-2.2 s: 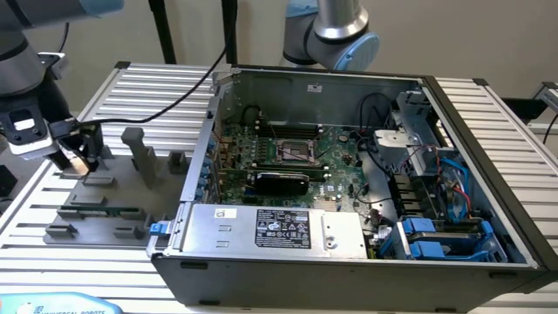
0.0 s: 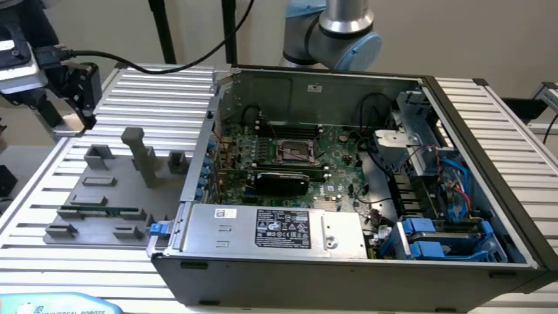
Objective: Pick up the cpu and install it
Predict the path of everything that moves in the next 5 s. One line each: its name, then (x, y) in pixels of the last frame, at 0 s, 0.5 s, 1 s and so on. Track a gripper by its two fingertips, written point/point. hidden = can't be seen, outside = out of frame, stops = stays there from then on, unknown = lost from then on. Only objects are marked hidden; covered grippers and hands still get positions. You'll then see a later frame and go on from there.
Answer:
square silver CPU chip: (71, 125) (77, 114) (87, 105) (101, 100) (116, 98) (131, 96) (147, 93) (164, 92) (181, 92) (198, 92) (215, 92)
gripper: (91, 125)/(61, 124) (99, 114)/(67, 113) (109, 105)/(77, 104) (124, 101)/(91, 100) (139, 99)/(106, 97) (154, 97)/(121, 95) (170, 95)/(137, 94) (186, 95)/(153, 93) (203, 95)/(170, 93) (220, 95)/(187, 94) (236, 96)/(203, 94)

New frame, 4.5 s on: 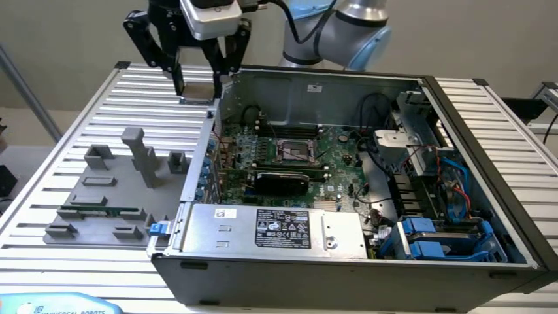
square silver CPU chip: (198, 92) (215, 92) (233, 94) (249, 95) (265, 96) (275, 96) (280, 96) (285, 95) (289, 95) (292, 94) (295, 93)
gripper: (220, 95)/(187, 94) (236, 96)/(203, 94) (252, 96)/(220, 95) (268, 98)/(237, 96) (284, 99)/(253, 98) (295, 100)/(264, 99) (298, 100)/(268, 98) (300, 99)/(272, 97) (302, 97)/(275, 96) (304, 96)/(277, 95) (307, 96)/(282, 94)

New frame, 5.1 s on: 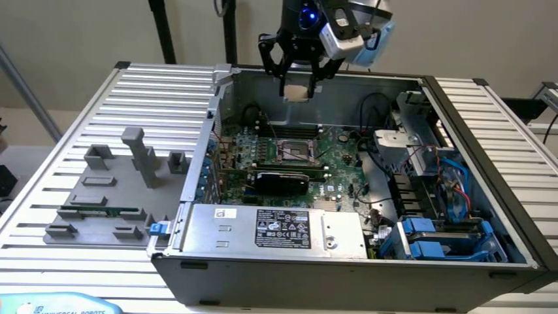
square silver CPU chip: (296, 93) (304, 94) (309, 95) stops
gripper: (308, 96)/(283, 94) (315, 96)/(291, 95) (321, 98)/(297, 97) stops

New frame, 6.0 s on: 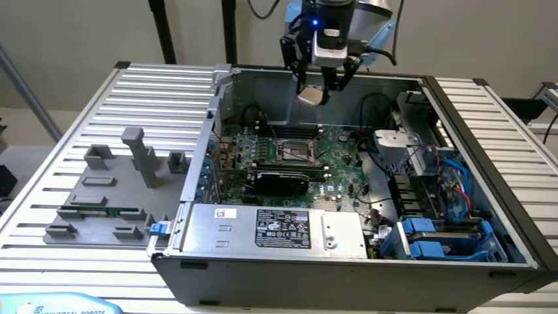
gripper: (324, 103)/(302, 94) (324, 104)/(303, 94) (323, 104)/(304, 94) (323, 105)/(305, 93) (323, 106)/(307, 93) (323, 107)/(308, 93) (322, 107)/(309, 94) (322, 108)/(311, 94) stops

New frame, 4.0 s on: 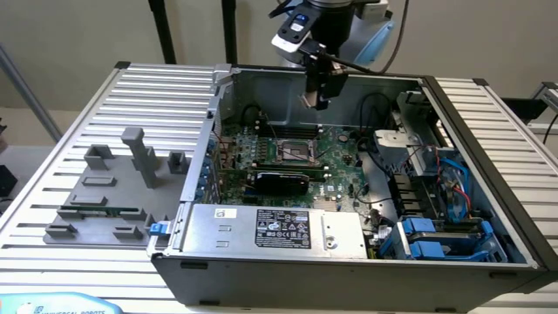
square silver CPU chip: (313, 99) (313, 101) (313, 103) (310, 106) (306, 111) (303, 114) (301, 118) (300, 121) (299, 124) (297, 127) (296, 129)
gripper: (321, 109)/(312, 94) (320, 110)/(313, 95) (319, 112)/(314, 97) (317, 115)/(312, 100) (309, 120)/(305, 104) (306, 124)/(302, 108) (304, 127)/(301, 112) (303, 130)/(301, 115) (301, 133)/(300, 118) (300, 135)/(299, 120) (299, 137)/(298, 122)

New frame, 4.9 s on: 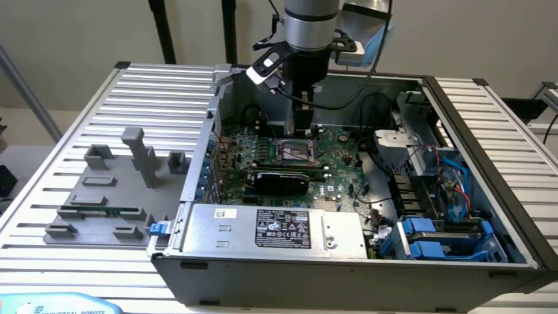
square silver CPU chip: (296, 129) (296, 131) (296, 133) (296, 135) (296, 138) (296, 140) (296, 142) (296, 144) stops
gripper: (299, 137)/(298, 122) (299, 138)/(298, 123) (298, 141)/(297, 126) (298, 144)/(297, 129) (298, 146)/(297, 131) (298, 148)/(297, 133) (298, 150)/(297, 136) (298, 153)/(297, 138) stops

